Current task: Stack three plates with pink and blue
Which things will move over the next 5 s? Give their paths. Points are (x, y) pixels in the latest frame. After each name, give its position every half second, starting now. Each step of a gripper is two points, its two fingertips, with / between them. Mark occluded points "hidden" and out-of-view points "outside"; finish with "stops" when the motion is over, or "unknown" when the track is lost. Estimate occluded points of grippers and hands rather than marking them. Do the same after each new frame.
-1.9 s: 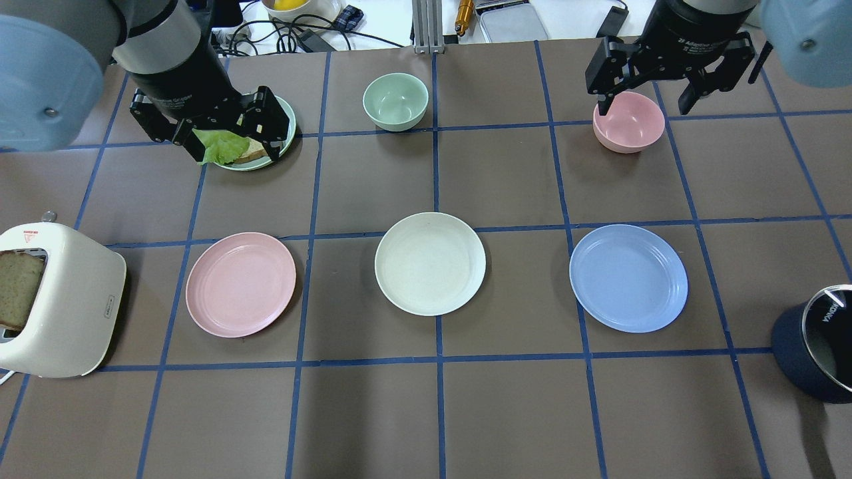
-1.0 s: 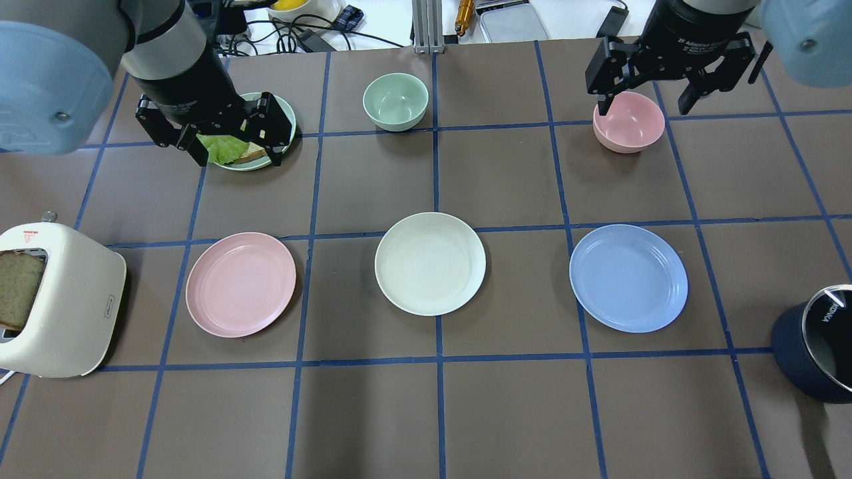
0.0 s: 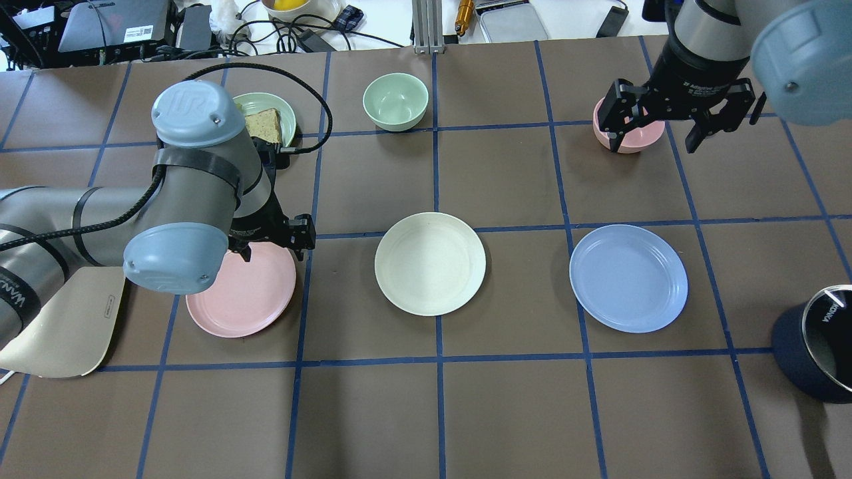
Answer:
pink plate: (241, 283) (241, 283) (241, 283) (241, 283) (241, 283) (241, 283) (238, 283) (241, 273) (258, 240) (284, 222) (335, 224)
blue plate: (628, 278) (628, 278) (628, 278) (628, 278) (626, 277) (624, 274) (632, 259) (635, 252) (640, 244) (643, 240) (648, 233)
robot's left gripper: (250, 251)/(300, 251) (263, 266)/(299, 265) (273, 268)/(302, 268) (282, 265)/(310, 265) (285, 270)/(310, 270) (280, 271)/(301, 272) (287, 271)/(297, 271) (292, 265)/(294, 265) (312, 240)/(313, 241) (339, 221)/(341, 221) (391, 219)/(393, 219)
robot's right gripper: (615, 147)/(684, 148) (647, 207)/(708, 213) (658, 254)/(713, 262) (656, 274)/(704, 284) (656, 278)/(689, 284) (675, 277)/(678, 278) (688, 260)/(691, 260) (694, 251)/(696, 251) (699, 243)/(702, 243) (702, 239)/(704, 239) (709, 234)/(711, 234)

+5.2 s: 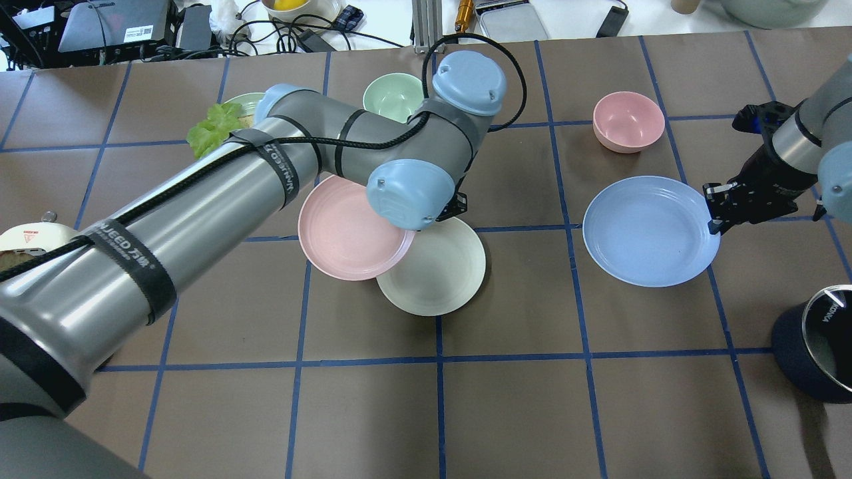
pink plate: (357, 226) (394, 244) (414, 252) (420, 256) (425, 261) stops
robot's left gripper: (413, 223)/(415, 224) (454, 244)/(456, 244) (470, 249)/(472, 249) (474, 254)/(476, 254) (478, 260)/(480, 260) (481, 262)/(483, 262) (481, 259)/(482, 259) (483, 255)/(485, 255) (484, 253)/(486, 254) (481, 257)/(483, 257) (477, 256)/(485, 256)

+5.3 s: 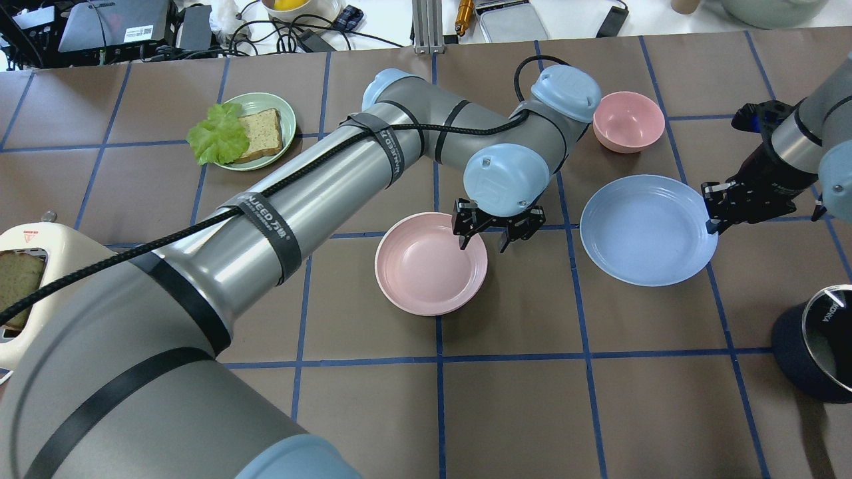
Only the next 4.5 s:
blue plate: (650, 230) (633, 234) (567, 228) (501, 237) (447, 247) (435, 254) stops
robot's left gripper: (463, 244)/(494, 247) (439, 206)/(493, 207) (390, 160)/(449, 160) (336, 124)/(398, 124) (316, 111)/(379, 112) (300, 99)/(365, 101) (264, 110)/(331, 110) (246, 129)/(314, 128) (242, 129)/(309, 128) (239, 128)/(308, 127)
robot's right gripper: (709, 230)/(712, 230) (689, 235)/(691, 236) (625, 234)/(627, 235) (549, 241)/(552, 242) (498, 259)/(500, 260) (489, 263)/(492, 265) (482, 233)/(511, 243) (551, 159)/(610, 165) (589, 124)/(658, 119) (594, 113)/(667, 105)

